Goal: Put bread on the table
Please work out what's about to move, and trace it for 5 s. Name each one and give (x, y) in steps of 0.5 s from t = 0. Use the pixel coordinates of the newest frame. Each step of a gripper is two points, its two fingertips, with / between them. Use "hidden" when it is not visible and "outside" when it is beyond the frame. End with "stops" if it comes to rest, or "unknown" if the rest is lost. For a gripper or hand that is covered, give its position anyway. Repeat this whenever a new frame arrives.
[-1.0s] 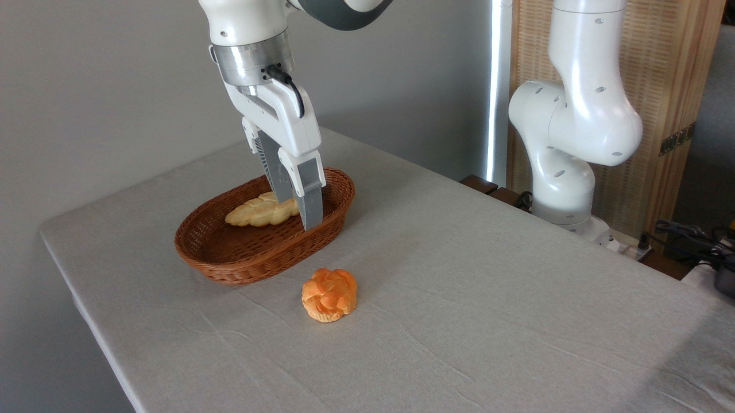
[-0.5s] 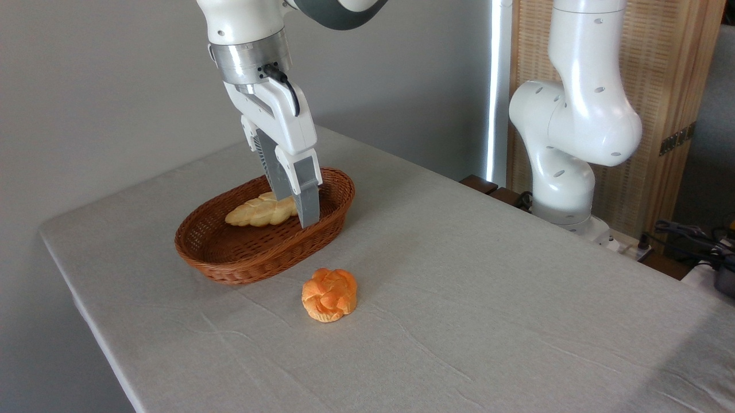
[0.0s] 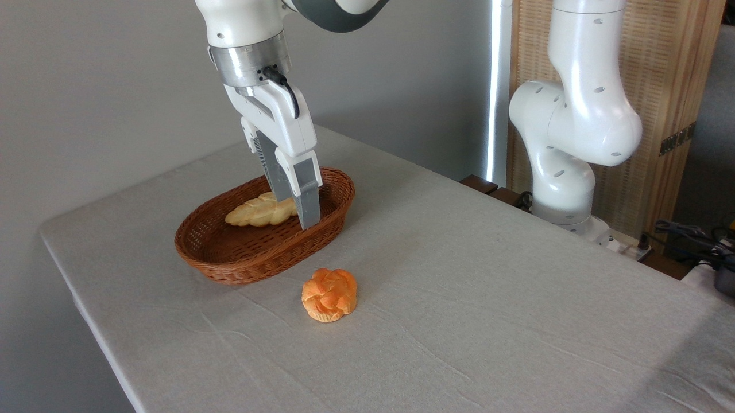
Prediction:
long braided bread loaf: (272, 208) (272, 208) (272, 208) (272, 208) (272, 208) (272, 208) (272, 208) (272, 208) (268, 202) (271, 189) (289, 217)
robot gripper: (310, 227)/(281, 202) (308, 226)/(280, 201) (303, 222)/(275, 197) (291, 213)/(271, 189) (280, 203)/(271, 183) (282, 211)/(275, 191) (279, 224)/(272, 203) (278, 220)/(273, 206) (273, 211)/(269, 198) (277, 196)/(270, 184) (303, 223)/(285, 206)

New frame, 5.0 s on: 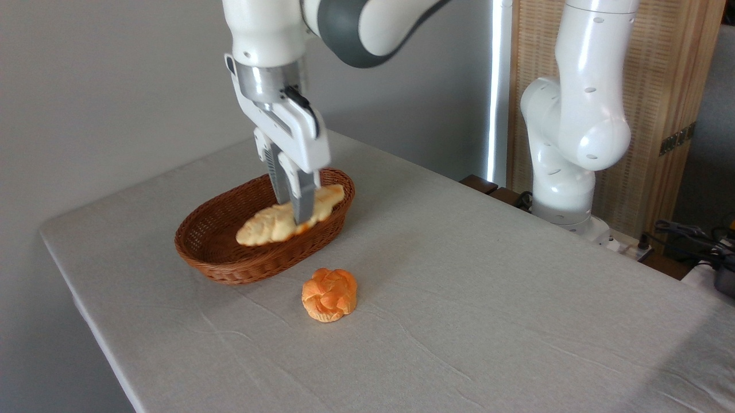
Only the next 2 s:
long braided bread loaf: (289, 217) (347, 259) (358, 263) (382, 288) (405, 313)
robot gripper: (303, 223)/(285, 206) (363, 265)/(338, 247) (369, 272)/(331, 244) (336, 244)/(301, 215) (303, 216)/(271, 185)

